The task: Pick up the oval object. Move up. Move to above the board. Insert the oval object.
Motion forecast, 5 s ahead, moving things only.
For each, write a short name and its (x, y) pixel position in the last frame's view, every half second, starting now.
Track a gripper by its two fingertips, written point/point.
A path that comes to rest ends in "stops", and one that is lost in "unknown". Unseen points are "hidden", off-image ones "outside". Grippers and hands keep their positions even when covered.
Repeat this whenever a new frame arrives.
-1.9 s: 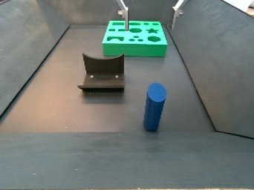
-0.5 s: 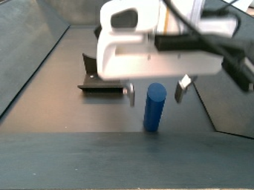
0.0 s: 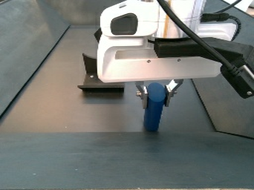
blue oval peg: (154, 107) (153, 102) (151, 97) (152, 86) (177, 67) (184, 42) (169, 11) (157, 0) hidden hidden hidden
gripper: (146, 105)/(163, 104) (143, 101)/(161, 100) (140, 100)/(158, 99) (143, 83)/(162, 83) (165, 63)/(188, 63) (172, 32)/(196, 32) outside outside outside outside outside

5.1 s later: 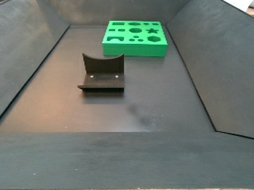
blue oval peg: hidden hidden hidden hidden (135, 0) (136, 0) (136, 2) (137, 4) (137, 7) (135, 13) (132, 18)
gripper: outside outside outside outside outside outside outside outside (134, 2)/(136, 4) (134, 5)/(135, 7) (128, 10)/(129, 13)

